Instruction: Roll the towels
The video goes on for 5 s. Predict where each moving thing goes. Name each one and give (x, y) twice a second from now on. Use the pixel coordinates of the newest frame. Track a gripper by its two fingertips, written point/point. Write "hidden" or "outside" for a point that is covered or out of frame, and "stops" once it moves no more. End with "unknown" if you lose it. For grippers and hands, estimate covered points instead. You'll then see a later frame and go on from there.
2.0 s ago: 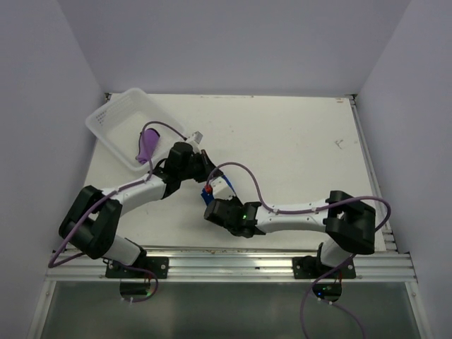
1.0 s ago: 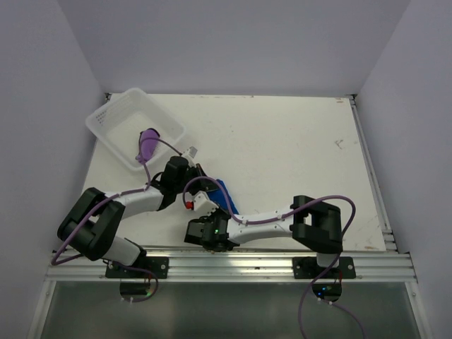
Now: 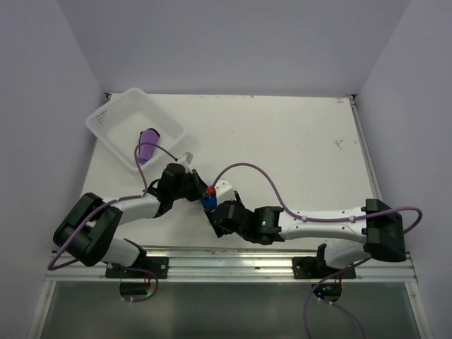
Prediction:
blue towel: (218, 204) (217, 206) (216, 207) (213, 209) (209, 211) (208, 208) (207, 204) (212, 201) (221, 197) (232, 193) (234, 191)
robot's left gripper: (213, 191)/(213, 191) (212, 192)/(212, 192) (210, 194)/(210, 194) (208, 196)/(208, 196) (199, 194)/(203, 193) (188, 193)/(196, 189) (178, 197)/(192, 190) (180, 199)/(193, 193) (180, 194)/(193, 188) (179, 196)/(193, 190) (183, 192)/(200, 187)
robot's right gripper: (214, 221)/(228, 211) (221, 204)/(239, 200) (219, 214)/(232, 212) (215, 220)/(220, 219) (214, 220)/(216, 218) (213, 220)/(215, 218) (209, 216)/(211, 214) (201, 219)/(214, 209) (210, 214)/(228, 203) (242, 191)/(261, 187) (274, 172)/(290, 177)

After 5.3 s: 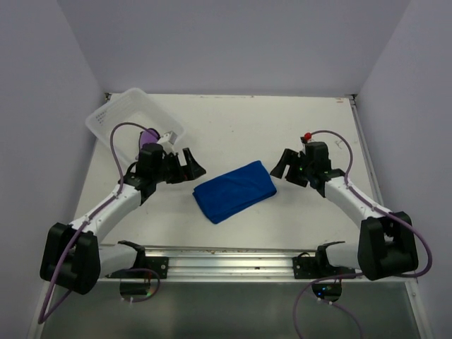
blue towel: (234, 191) (234, 191) (234, 191) (236, 194) (245, 196) (248, 197) stops
robot's left gripper: (187, 174)/(205, 171) (182, 172)/(201, 173) (180, 167)/(200, 168) (182, 165)/(201, 165) (195, 164)/(214, 166) (206, 167)/(224, 169) (218, 169)/(236, 171) (222, 161)/(241, 164) (224, 153)/(244, 156) (215, 144)/(236, 148) (208, 142)/(229, 145)
robot's right gripper: (272, 173)/(287, 178) (267, 182)/(281, 187) (264, 184)/(274, 188) (268, 194)/(269, 194) (280, 195)/(281, 195) (285, 199)/(285, 199) (286, 199)/(287, 199) (284, 198)/(284, 198) (284, 197)/(284, 197) (286, 193)/(286, 193) (281, 197)/(281, 196)

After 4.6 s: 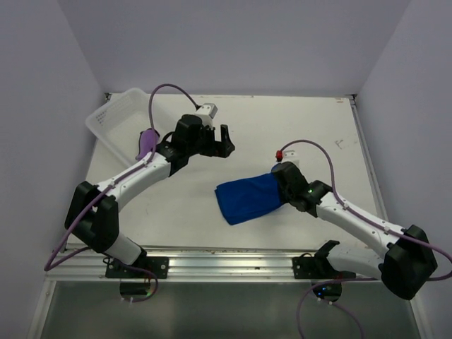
blue towel: (250, 197) (249, 198) (247, 198) (246, 198) (246, 198) (246, 199) (246, 199) (244, 202) (242, 204) (241, 205) (237, 208)
robot's left gripper: (213, 144)/(234, 148) (208, 143)/(229, 146) (224, 147)/(240, 147) (250, 153)/(256, 153) (270, 163)/(270, 163) (273, 177)/(273, 177) (271, 180)/(271, 180) (267, 181)/(267, 181) (265, 183)/(265, 183) (264, 184)/(264, 184) (260, 181)/(260, 181)
robot's right gripper: (285, 191)/(285, 191) (279, 198)/(279, 197) (270, 197)/(270, 197) (268, 200)/(268, 200) (268, 201)/(268, 201) (267, 202)/(267, 202) (260, 210)/(266, 200) (263, 200)/(276, 195) (266, 197)/(281, 201) (264, 207)/(270, 209) (263, 215)/(264, 215)

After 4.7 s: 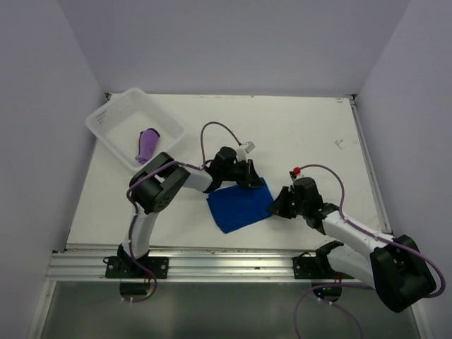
blue towel: (240, 206) (235, 210) (231, 211) (228, 211) (229, 212) (229, 212) (228, 213) (225, 214) (222, 216) (219, 217) (216, 216)
robot's left gripper: (264, 184)/(264, 184) (252, 165)/(252, 165) (250, 157)/(250, 157) (249, 162)/(249, 162) (249, 190)/(249, 190) (246, 195)/(246, 195) (244, 197)/(244, 197) (239, 197)/(239, 197) (237, 197)/(237, 197) (235, 197)/(235, 197) (232, 198)/(232, 198)
robot's right gripper: (268, 210)/(268, 210) (263, 217)/(263, 217) (256, 213)/(257, 213) (252, 215)/(252, 215) (253, 218)/(253, 218) (252, 219)/(252, 218) (251, 219)/(252, 218) (236, 231)/(247, 221) (249, 214)/(262, 211) (238, 220)/(252, 219) (233, 221)/(244, 221)

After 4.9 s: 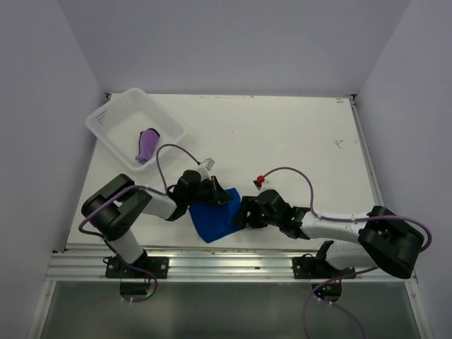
blue towel: (216, 216) (214, 217) (212, 218) (214, 216) (215, 218) (215, 221) (213, 223) (209, 223) (206, 222) (207, 218) (209, 213)
robot's left gripper: (232, 198)/(232, 198) (230, 197)/(230, 197) (221, 180)/(223, 180) (224, 185)/(224, 185) (222, 205)/(222, 205) (219, 209)/(219, 209) (216, 210)/(216, 210) (213, 211)/(213, 211) (208, 208)/(211, 207) (189, 197)/(202, 193) (187, 203)/(203, 199)
robot's right gripper: (232, 221)/(245, 220) (236, 223)/(236, 223) (235, 225)/(236, 225) (233, 226)/(233, 226) (232, 228)/(232, 228) (228, 242)/(236, 231) (234, 228)/(249, 223) (218, 233)/(229, 230) (213, 233)/(214, 233) (217, 228)/(218, 227) (217, 228)/(218, 227)

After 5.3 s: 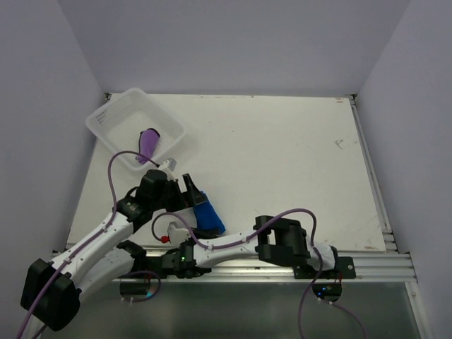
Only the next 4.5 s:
blue towel: (208, 213) (208, 215) (206, 216) (203, 213) (199, 208) (179, 179) (144, 126) (137, 124) (137, 127) (132, 127)
robot's left gripper: (188, 203)/(206, 198) (189, 211)/(208, 206) (197, 207)/(215, 203) (209, 202)/(217, 200) (207, 196)/(215, 195) (187, 164)/(196, 163) (132, 111)/(139, 106) (120, 119)/(125, 113) (119, 128)/(132, 112) (107, 117)/(123, 101)
robot's right gripper: (216, 229)/(216, 228) (214, 229)/(214, 229) (212, 229)/(212, 229) (215, 233)/(216, 226) (227, 240)/(236, 226) (239, 228)/(253, 215) (242, 216)/(257, 205) (245, 202)/(260, 192) (244, 200)/(260, 191) (250, 171)/(274, 167)

